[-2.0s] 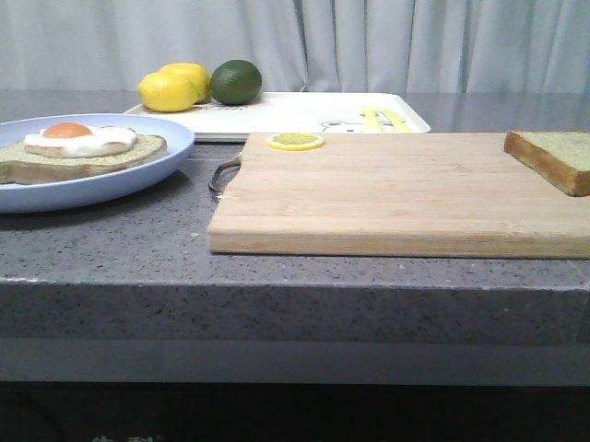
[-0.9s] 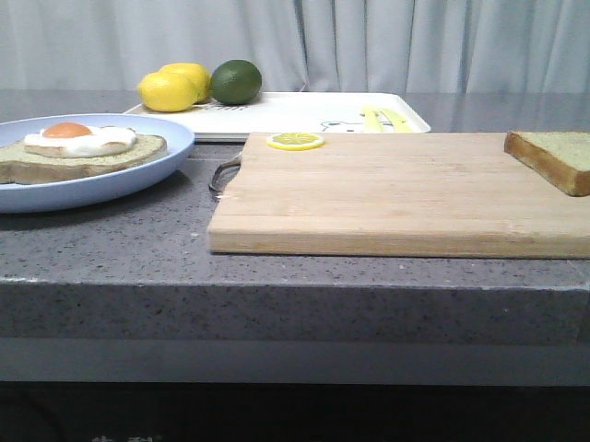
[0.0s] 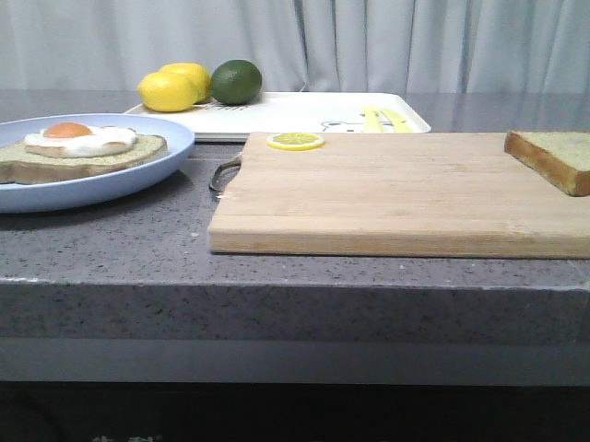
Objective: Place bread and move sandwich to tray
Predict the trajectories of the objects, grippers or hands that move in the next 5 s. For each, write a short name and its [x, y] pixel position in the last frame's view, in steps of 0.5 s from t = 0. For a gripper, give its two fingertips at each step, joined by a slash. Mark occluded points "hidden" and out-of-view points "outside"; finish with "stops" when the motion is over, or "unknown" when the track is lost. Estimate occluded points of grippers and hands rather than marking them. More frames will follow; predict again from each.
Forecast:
plain bread slice: [566, 160] [566, 160] [566, 160] [566, 160] [566, 160] [566, 160] [566, 160] [565, 160] [559, 156] [556, 147] [420, 81]

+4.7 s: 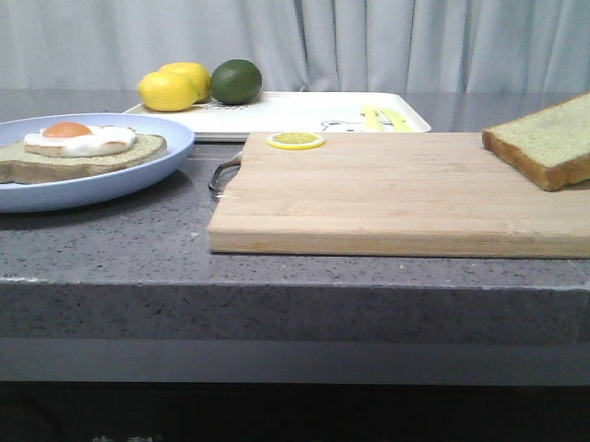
plain bread slice: [555, 143] [334, 42] [166, 22] [59, 53] [52, 79] [51, 101] [63, 105] [75, 114] [78, 119] stops
robot's right gripper: outside outside outside outside/[140, 12] [121, 33]/[126, 45] [127, 60]/[132, 73] [106, 54]/[135, 97] [171, 64]/[207, 99] outside outside outside

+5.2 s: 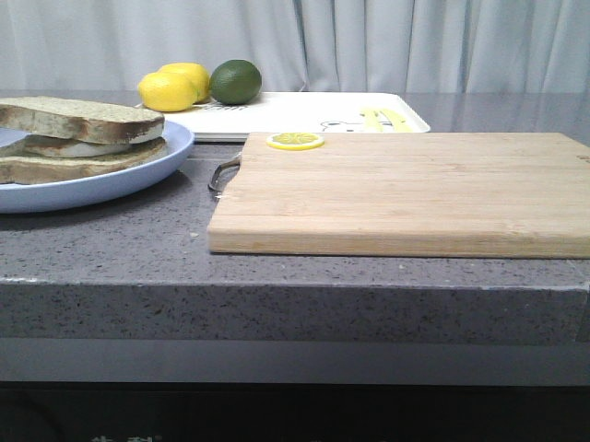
plain bread slice: [78, 120] [78, 120] [78, 120] [78, 120] [78, 120] [77, 120] [84, 109] [116, 66] [210, 14] [246, 37] [252, 68]
light blue plate: [78, 163] [78, 163] [78, 163] [78, 163] [78, 163] [77, 162] [82, 152] [111, 112] [187, 51] [234, 70] [249, 98]
sandwich base bread slice: [77, 159] [77, 159] [77, 159] [77, 159] [77, 159] [76, 159] [84, 149] [118, 109] [196, 48] [241, 65] [255, 93]
fried egg: [80, 140] [80, 140] [80, 140] [80, 140] [80, 140] [79, 140] [87, 131] [126, 92] [207, 33] [249, 54] [261, 84]
robot's left gripper: outside outside outside outside outside outside outside outside [89, 22]/[91, 20] [161, 50]/[163, 48] [162, 95]/[164, 93]

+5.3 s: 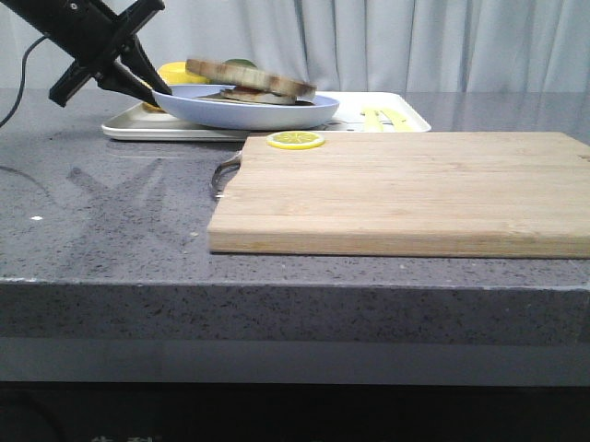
robot's left gripper: [161, 94]/[166, 88] [143, 63]/[159, 46] outside outside outside outside outside outside outside outside outside

